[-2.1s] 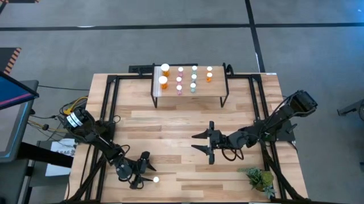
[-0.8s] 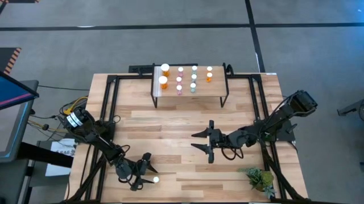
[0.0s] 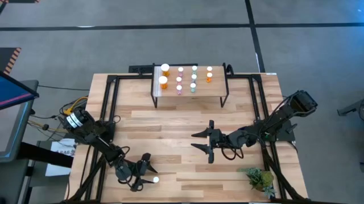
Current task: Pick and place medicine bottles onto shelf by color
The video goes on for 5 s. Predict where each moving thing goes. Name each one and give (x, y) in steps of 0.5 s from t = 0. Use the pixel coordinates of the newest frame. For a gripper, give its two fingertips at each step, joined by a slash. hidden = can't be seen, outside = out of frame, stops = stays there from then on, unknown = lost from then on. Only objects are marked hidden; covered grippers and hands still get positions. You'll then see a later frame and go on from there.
small orange medicine bottle: (156, 180) (157, 177) (158, 174) (159, 172) (168, 148) (174, 140) (175, 142) (174, 146) stops
robot's left gripper: (157, 173)/(154, 183) (160, 175)/(157, 184) (160, 177)/(158, 182) (161, 172)/(160, 176) (170, 148)/(169, 152) (177, 141)/(176, 144) (173, 150)/(172, 154) (174, 148)/(173, 152) stops
robot's right gripper: (191, 144)/(192, 135) (191, 144)/(191, 135) (191, 144)/(191, 135) (191, 144)/(191, 135) (182, 140)/(183, 132) (177, 138)/(178, 126) (176, 146)/(177, 134) (170, 152)/(170, 139) (170, 150)/(171, 138) (170, 149)/(171, 141) (170, 148)/(171, 142)

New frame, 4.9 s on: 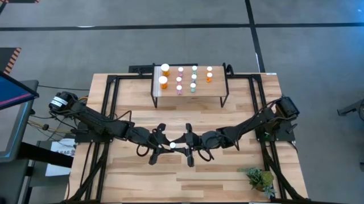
small orange medicine bottle: (173, 146) (173, 146) (174, 141) (189, 120) (204, 98) (206, 94) (207, 89) stops
robot's left gripper: (175, 147)/(174, 151) (175, 146)/(174, 151) (172, 141)/(171, 149) (159, 129)/(159, 136) (156, 127)/(157, 134) (157, 126)/(157, 134) (158, 128)/(158, 135) (159, 127)/(159, 135) (159, 127)/(159, 135) (158, 127)/(159, 134) (148, 121)/(147, 129)
robot's right gripper: (170, 148)/(171, 142) (170, 148)/(171, 142) (171, 144)/(172, 138) (178, 123)/(180, 118) (201, 97)/(204, 94) (209, 84)/(213, 81) (204, 87)/(208, 84) (204, 87)/(209, 83) (204, 88)/(210, 83) (208, 101)/(214, 95) (217, 126)/(217, 120)

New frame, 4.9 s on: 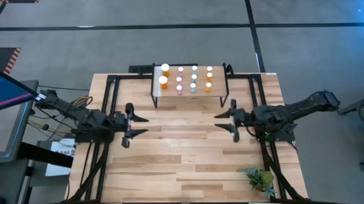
robot's left gripper: (150, 122)/(150, 130) (137, 114)/(137, 123) (136, 120)/(135, 121) (136, 121)/(136, 121) (138, 127)/(138, 127) (136, 128)/(136, 128) (141, 131)/(141, 131) stops
robot's right gripper: (214, 124)/(214, 116) (226, 127)/(226, 126) (233, 128)/(233, 128) (231, 130)/(231, 130) (227, 128)/(227, 128) (226, 125)/(226, 125) stops

